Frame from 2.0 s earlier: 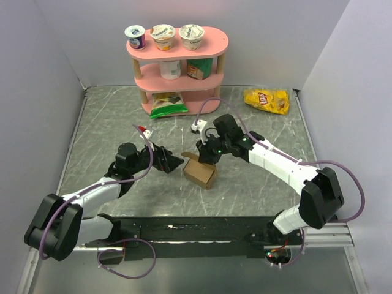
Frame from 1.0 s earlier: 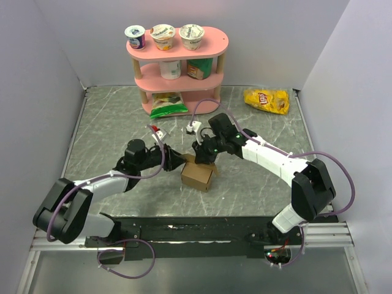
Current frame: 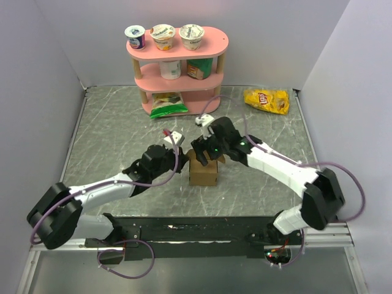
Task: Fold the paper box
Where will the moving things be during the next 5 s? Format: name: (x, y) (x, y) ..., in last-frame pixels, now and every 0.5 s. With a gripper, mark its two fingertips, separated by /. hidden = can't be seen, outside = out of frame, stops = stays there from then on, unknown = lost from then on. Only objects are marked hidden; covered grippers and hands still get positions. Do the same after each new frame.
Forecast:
brown paper box: (204, 168) (200, 166) (200, 165) (198, 162) (197, 162) (198, 164) stops
robot's right gripper: (197, 158)/(211, 147) (213, 155)/(227, 147) (216, 155)/(216, 155) (214, 153)/(214, 153) (212, 154)/(212, 154) (212, 154)/(212, 154) (211, 155)/(211, 155) (212, 159)/(212, 159) stops

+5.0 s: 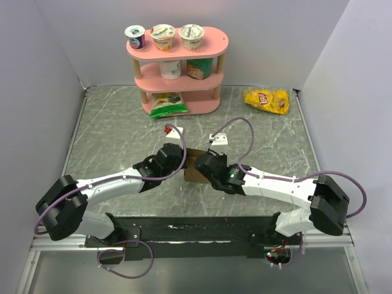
brown paper box: (198, 167) (198, 168) (199, 168) (199, 168) (200, 168) (201, 167) (205, 170) (206, 172) (209, 180) (211, 187) (214, 184)
robot's left gripper: (187, 155)/(187, 155) (186, 159)/(186, 159) (187, 157)/(187, 157) (187, 157)/(187, 157) (188, 158)/(188, 158) (189, 157)/(189, 157) (192, 160)/(192, 160) (192, 161)/(195, 162) (185, 167)/(200, 172) (192, 174)/(202, 178) (201, 168)/(205, 169)
robot's right gripper: (213, 161)/(213, 161) (213, 162)/(213, 162) (213, 163)/(213, 163) (213, 164)/(213, 164) (212, 167)/(215, 166) (213, 171)/(232, 170) (205, 147)/(224, 147) (202, 155)/(221, 155) (205, 158)/(224, 159) (208, 162)/(227, 163) (216, 161)/(235, 162)

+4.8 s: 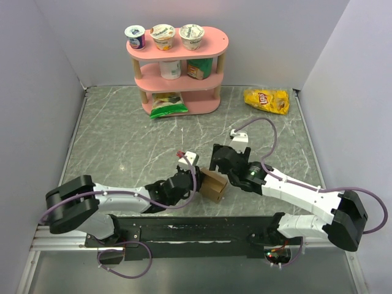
brown paper box: (213, 185) (216, 182) (215, 189) (212, 197) stops
robot's left gripper: (199, 172)/(203, 174) (194, 166)/(210, 169) (188, 172)/(206, 179) (187, 178)/(204, 188) (187, 185)/(202, 197) (186, 186)/(199, 199) (186, 178)/(198, 184) (188, 185)/(199, 190) (190, 189)/(198, 192) (189, 188)/(199, 191) (193, 187)/(202, 189)
robot's right gripper: (214, 159)/(234, 161) (216, 163)/(236, 165) (218, 163)/(238, 166) (218, 163)/(238, 165) (217, 163)/(237, 166) (216, 173)/(236, 174) (222, 190)/(241, 189) (223, 193)/(243, 195) (224, 194)/(240, 198) stops

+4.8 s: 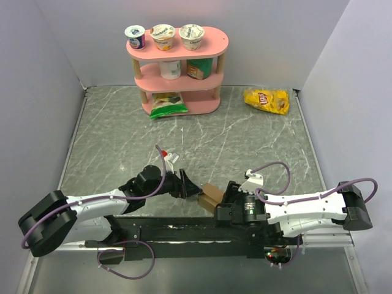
brown paper box: (213, 200) (213, 199) (213, 199) (214, 200) (217, 202) (217, 202) (218, 202) (217, 202) (209, 197) (201, 187) (199, 186)
robot's left gripper: (192, 188)/(202, 190) (194, 182)/(204, 185) (200, 187)/(205, 189) (203, 188)/(206, 190) (205, 188)/(207, 189) (206, 188)/(208, 189) (206, 188)/(208, 189) (206, 189)/(207, 189) (193, 188)/(194, 188) (186, 175)/(187, 175) (183, 178)/(185, 179)
robot's right gripper: (226, 195)/(240, 198) (226, 195)/(240, 198) (225, 195)/(240, 199) (226, 196)/(241, 200) (230, 202)/(247, 207) (227, 206)/(241, 211) (227, 210)/(233, 212) (226, 211)/(228, 212) (218, 204)/(219, 204) (211, 188)/(211, 188) (208, 194)/(208, 194)

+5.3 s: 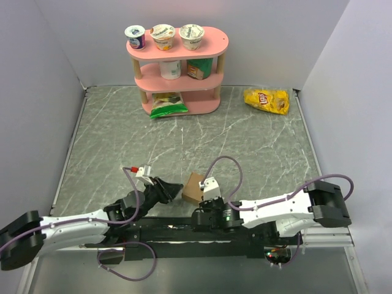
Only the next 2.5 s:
brown paper box: (196, 189) (200, 190) (203, 177) (200, 159) stops
robot's left gripper: (178, 184)/(182, 184) (178, 193)/(187, 194) (181, 179)/(189, 179) (175, 162)/(187, 161) (139, 147)/(155, 142) (124, 134)/(141, 129)
robot's right gripper: (210, 206)/(211, 206) (209, 208)/(221, 204) (209, 190)/(218, 187) (198, 173)/(215, 167) (223, 140)/(242, 140) (250, 134)/(271, 137)

